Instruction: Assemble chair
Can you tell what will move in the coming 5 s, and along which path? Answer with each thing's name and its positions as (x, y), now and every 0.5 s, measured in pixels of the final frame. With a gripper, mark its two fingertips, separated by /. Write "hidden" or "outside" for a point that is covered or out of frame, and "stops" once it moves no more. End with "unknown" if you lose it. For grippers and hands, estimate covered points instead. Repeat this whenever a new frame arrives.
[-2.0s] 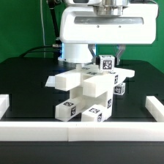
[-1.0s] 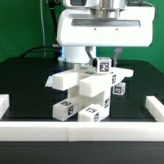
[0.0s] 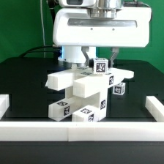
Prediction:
white cube nut with markers: (100, 66) (100, 66) (99, 66) (99, 66) (100, 67) (100, 67) (100, 67) (100, 67) (100, 66) (98, 66) (97, 66)
gripper: (93, 67)/(105, 67) (93, 67)/(105, 67) (93, 67)/(106, 68) (95, 67)/(106, 68) (92, 66)/(110, 69) (87, 66)/(115, 69) (85, 67)/(114, 68) (83, 68)/(111, 68) (85, 68)/(107, 68) (90, 68)/(103, 68) (91, 67)/(104, 68)

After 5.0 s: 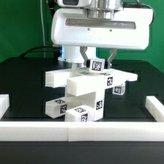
white cube nut with markers: (97, 66) (96, 67) (96, 67) (96, 67) (96, 67) (96, 67) (98, 67) (97, 67) (95, 67) (93, 67) (93, 68)
gripper: (91, 67)/(104, 68) (89, 67)/(107, 69) (83, 67)/(112, 69) (83, 68)/(111, 68) (83, 68)/(106, 67) (83, 69)/(102, 67) (88, 68)/(97, 67) (87, 68)/(98, 68) (86, 68)/(99, 68) (87, 67)/(100, 69) (90, 67)/(101, 69)

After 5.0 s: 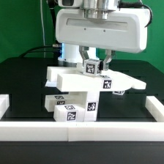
white cube nut with markers: (93, 68) (108, 69) (114, 71) (114, 70) (114, 70) (114, 70) (114, 70) (112, 70) (106, 69) (99, 68) (93, 69)
white chair assembly: (88, 89) (91, 89) (93, 88) (93, 87) (94, 87) (94, 87) (93, 87) (93, 87) (91, 88) (88, 88) (87, 88)
gripper: (90, 67)/(101, 69) (84, 67)/(108, 71) (81, 67)/(110, 70) (79, 68)/(109, 69) (76, 65)/(106, 66) (71, 59)/(102, 61) (63, 59)/(94, 60) (55, 61)/(86, 63) (48, 63)/(78, 66) (37, 67)/(68, 70) (28, 71)/(59, 74)

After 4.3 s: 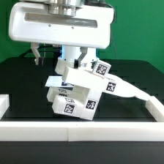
white cube nut with markers: (101, 68) (95, 69) (89, 69) (84, 69) (84, 69) (84, 69) (84, 69) (84, 69) (83, 69) stops
white chair assembly: (89, 88) (88, 88) (86, 88) (85, 89) stops
gripper: (42, 65)/(73, 68) (30, 71)/(60, 74) (27, 70)/(57, 74) (45, 54)/(75, 56) (75, 43)/(106, 44) (75, 49)/(107, 50) (67, 57)/(98, 59) (67, 63)/(97, 65) (72, 66)/(92, 67) (75, 66)/(88, 67) (76, 66)/(87, 68)

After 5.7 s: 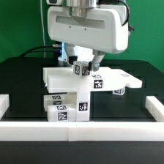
gripper: (76, 65)/(89, 69) (70, 65)/(96, 70) (67, 67)/(98, 69) (66, 68)/(96, 67) (74, 68)/(88, 68) (74, 67)/(88, 68) (75, 67)/(88, 69) (76, 67)/(87, 69) (78, 67)/(87, 69) (79, 67)/(88, 70) (72, 66)/(97, 71)

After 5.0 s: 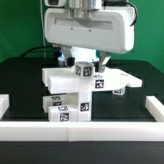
gripper: (72, 66)/(97, 71) (69, 67)/(99, 70) (68, 68)/(98, 68) (70, 69)/(93, 68) (75, 68)/(88, 68) (75, 68)/(89, 69) (76, 68)/(89, 70) (78, 67)/(88, 70) (79, 67)/(89, 70) (72, 67)/(98, 72) (70, 68)/(100, 70)

